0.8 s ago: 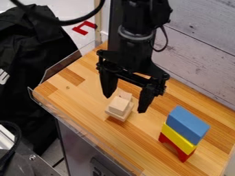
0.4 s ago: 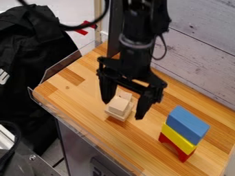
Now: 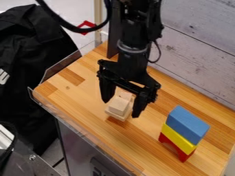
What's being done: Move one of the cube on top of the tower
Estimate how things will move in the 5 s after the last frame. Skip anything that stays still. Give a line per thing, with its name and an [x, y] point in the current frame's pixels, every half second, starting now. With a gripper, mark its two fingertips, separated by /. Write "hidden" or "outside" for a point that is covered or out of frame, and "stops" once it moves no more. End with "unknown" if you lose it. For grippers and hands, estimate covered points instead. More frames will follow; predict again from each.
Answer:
small wooden cube: [119, 106] [119, 106] [119, 106] [119, 106] [119, 106] [119, 106] [118, 106] [117, 105] [114, 100] [121, 85] [150, 79]
black robot gripper: [105, 102]/[135, 117] [98, 104]/[127, 118] [98, 104]/[125, 116] [101, 103]/[128, 115] [100, 103]/[127, 114] [101, 105]/[127, 115] [101, 108]/[127, 118] [105, 111]/[125, 118] [103, 108]/[121, 114] [109, 94]/[129, 101] [135, 87]/[158, 98]

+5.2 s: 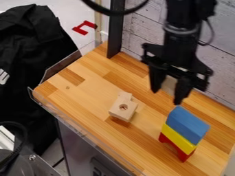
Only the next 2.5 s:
small wooden cube: [170, 85] [181, 96] [189, 107] [193, 116] [192, 121] [193, 124]
black robot gripper: [155, 92]/[177, 104] [165, 103]/[187, 116] [173, 113]/[195, 127] [177, 121]/[199, 136] [176, 126]/[198, 141] [171, 124]/[201, 144]

